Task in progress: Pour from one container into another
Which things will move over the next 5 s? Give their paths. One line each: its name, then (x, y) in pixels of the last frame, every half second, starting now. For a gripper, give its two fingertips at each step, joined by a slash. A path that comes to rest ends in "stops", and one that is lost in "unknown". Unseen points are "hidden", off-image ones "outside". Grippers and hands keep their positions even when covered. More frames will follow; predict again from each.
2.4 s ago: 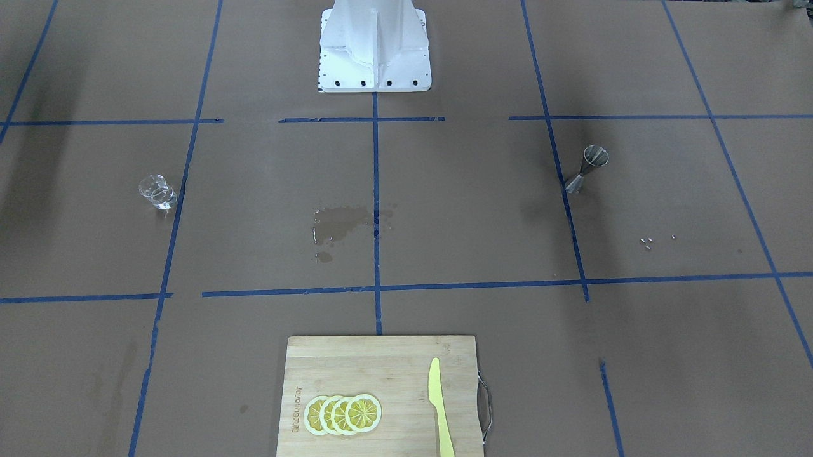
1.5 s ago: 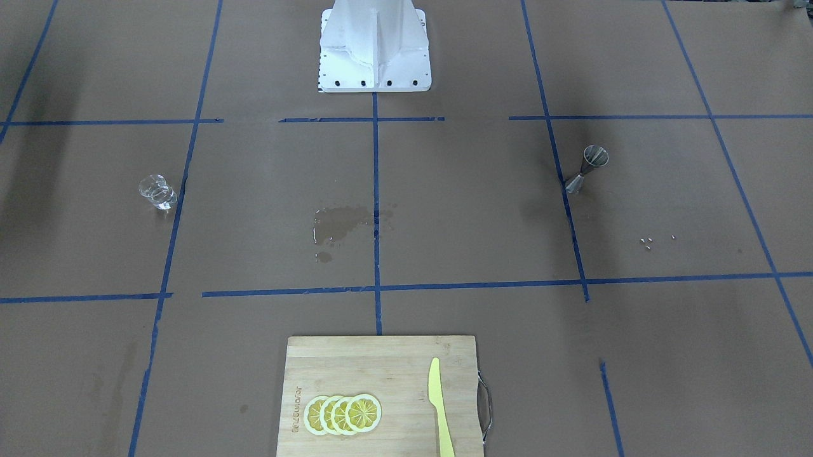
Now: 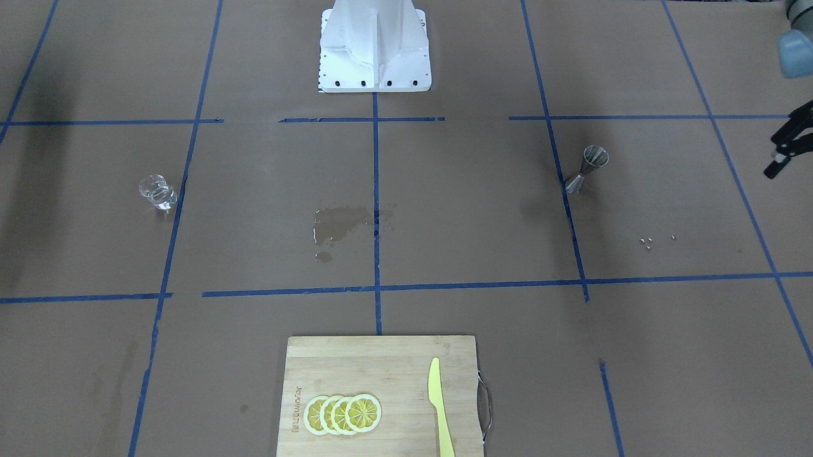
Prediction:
robot's left gripper: outside/(770, 179) (710, 200)/(665, 181) (660, 181)/(615, 167) (641, 168)/(595, 159) (627, 166)/(584, 160) (616, 168)/(575, 162) (606, 176)/(567, 171) (596, 181)/(575, 178) stops

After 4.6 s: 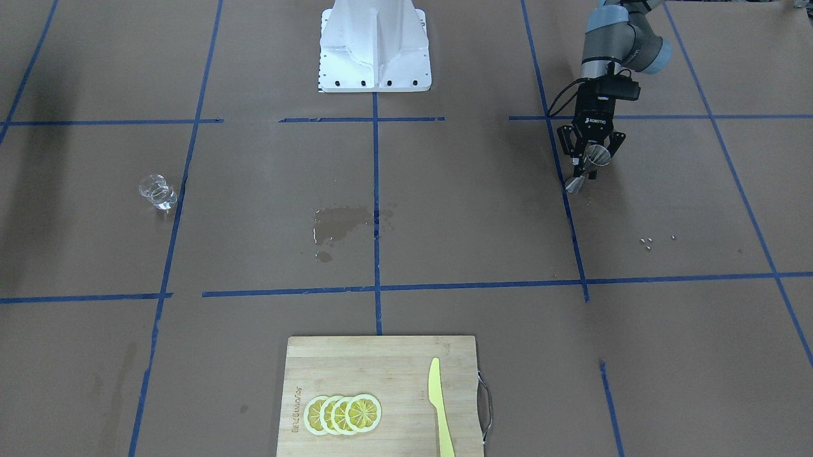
steel jigger: (587, 170) (587, 168) (588, 166) (590, 159) (593, 147) (570, 147) (542, 151) (513, 154) (464, 163) (415, 171) (386, 172)
robot's left gripper: (591, 181)/(577, 179) (589, 181)/(576, 179) (586, 179)/(576, 177) (592, 170)/(582, 167) (593, 159)/(583, 155) (577, 149)/(569, 143) (564, 144)/(558, 136) (508, 168)/(504, 160) (439, 190)/(436, 180) (394, 191)/(391, 182) (376, 184)/(373, 174)
robot's right gripper: outside outside outside outside outside outside outside outside outside outside (80, 134)/(26, 142)

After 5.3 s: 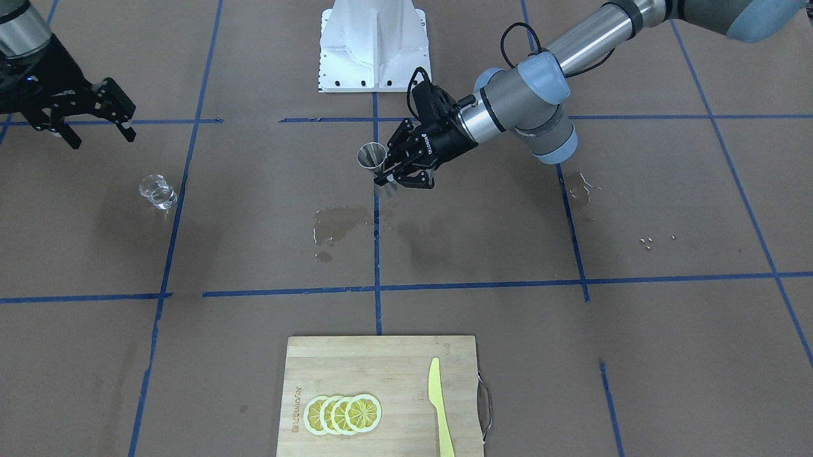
clear glass cup: (158, 193) (158, 193) (158, 193) (158, 193) (158, 193) (157, 193) (156, 193) (157, 191) (163, 186) (169, 180) (181, 176)
robot's right gripper: (129, 140)/(77, 146) (152, 146)/(101, 151) (171, 152)/(121, 155) (171, 165)/(122, 167) (171, 178)/(123, 179) (181, 191)/(134, 191) (178, 198)/(131, 196) (168, 203)/(139, 202) (169, 201)/(144, 201) (174, 196)/(147, 196) (187, 188)/(159, 189)

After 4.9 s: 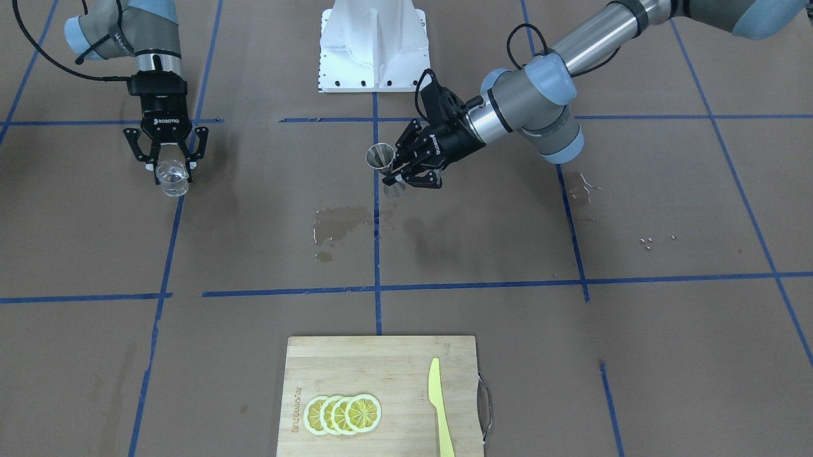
clear glass cup: (173, 176) (202, 176) (246, 164) (291, 151) (324, 143) (337, 145) (340, 146) (344, 147) (347, 148) stops
robot's right gripper: (184, 188)/(156, 189) (208, 187)/(180, 191) (247, 174)/(219, 180) (302, 158)/(275, 165) (336, 148)/(309, 153) (345, 152)/(319, 156) (349, 154)/(323, 156) (350, 158)/(325, 159) (353, 159)/(330, 158) (358, 158)/(337, 155) (356, 155)/(339, 150)

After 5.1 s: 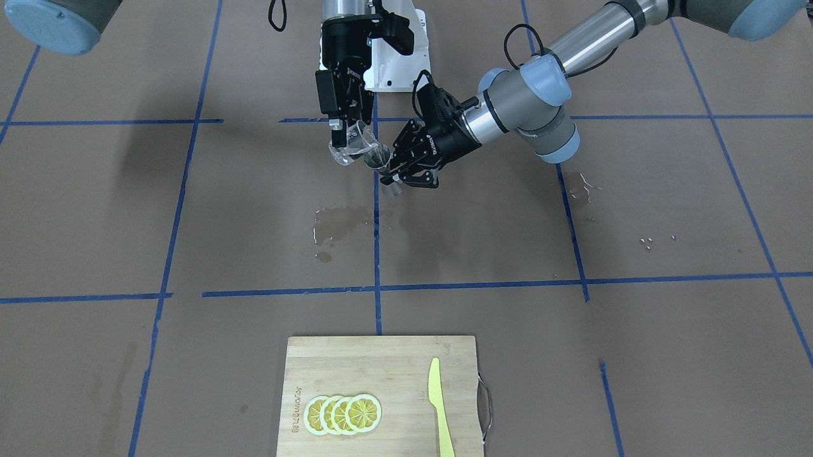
clear glass cup: (352, 146) (351, 146) (351, 146) (350, 146) (350, 145) (350, 142) (350, 138) (348, 138) (344, 141) (330, 147) (300, 159)
robot's right gripper: (355, 155)/(339, 150) (351, 155)/(338, 150) (350, 155)/(338, 150) (350, 155)/(338, 150) (349, 155)/(338, 149) (348, 154)/(339, 148) (347, 153)/(339, 147) (356, 142)/(341, 137) (362, 144)/(337, 145) (345, 156)/(317, 159) (315, 166)/(285, 171)

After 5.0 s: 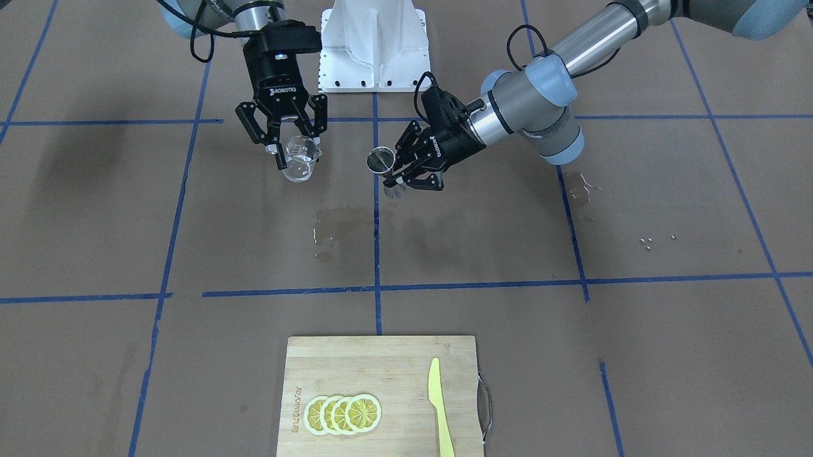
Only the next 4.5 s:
steel jigger: (386, 171) (418, 170) (461, 166) (507, 167) (555, 172) (603, 178) (604, 169) (604, 163) stops
clear glass cup: (300, 159) (285, 164) (281, 165) stops
robot's left gripper: (385, 186)/(382, 176) (396, 190)/(392, 180) (448, 184)/(444, 174) (517, 176)/(511, 167) (583, 188)/(574, 181) (600, 191)/(590, 185) (604, 183)/(593, 179) (599, 172)/(589, 169) stops
robot's right gripper: (314, 166)/(285, 171) (291, 174)/(261, 178) stops

